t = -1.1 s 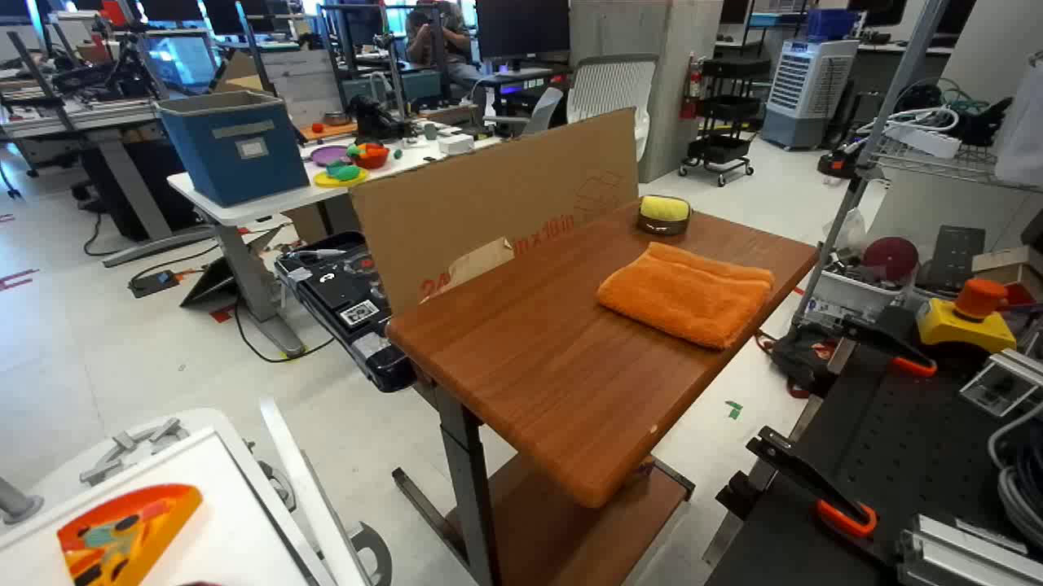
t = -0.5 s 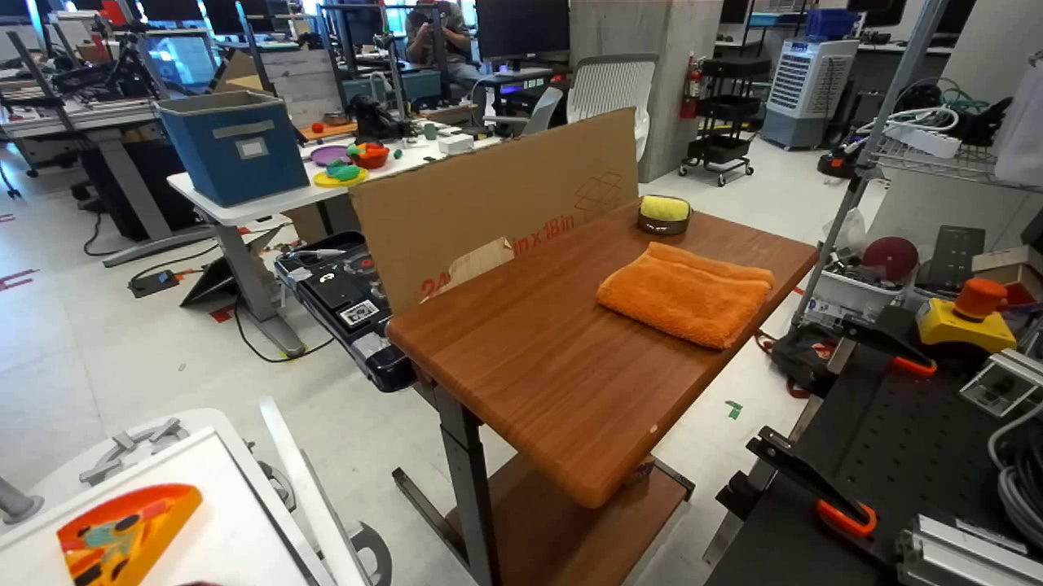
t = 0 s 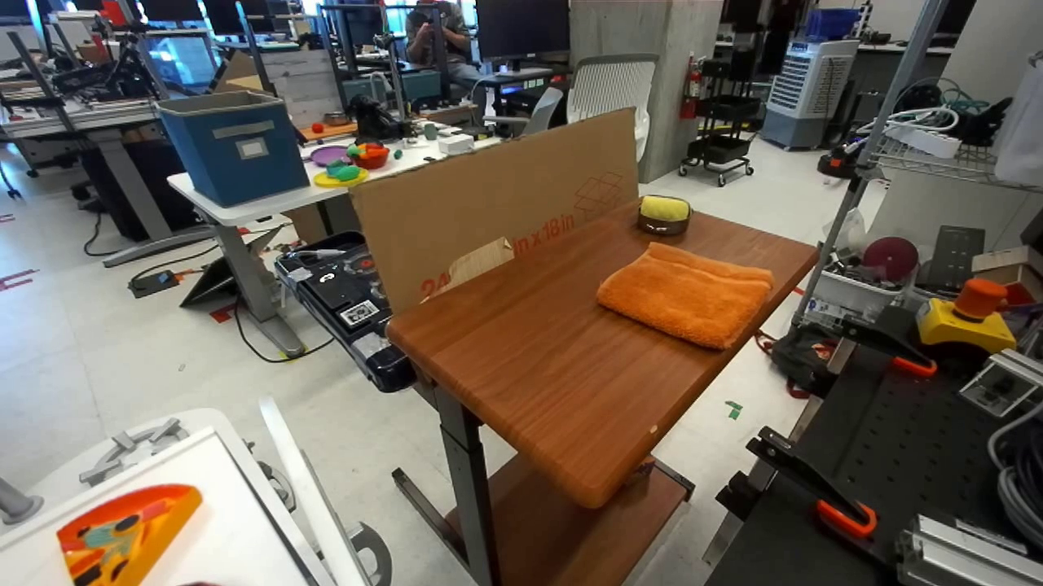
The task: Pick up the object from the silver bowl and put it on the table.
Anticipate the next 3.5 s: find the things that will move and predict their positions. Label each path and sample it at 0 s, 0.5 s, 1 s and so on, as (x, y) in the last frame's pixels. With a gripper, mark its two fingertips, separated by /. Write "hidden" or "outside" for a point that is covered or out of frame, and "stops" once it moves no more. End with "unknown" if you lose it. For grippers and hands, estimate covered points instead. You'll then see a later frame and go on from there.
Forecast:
yellow sponge: (663, 210) (663, 210) (663, 210) (663, 210) (663, 210) (685, 211) (720, 214) (756, 216)
gripper: (769, 75)/(742, 83) (709, 111)/(684, 123) (695, 128)/(669, 140) (685, 175)/(661, 190) (679, 205)/(661, 217) (671, 195)/(666, 199) (697, 157)/(694, 159) (764, 199)/(761, 201)

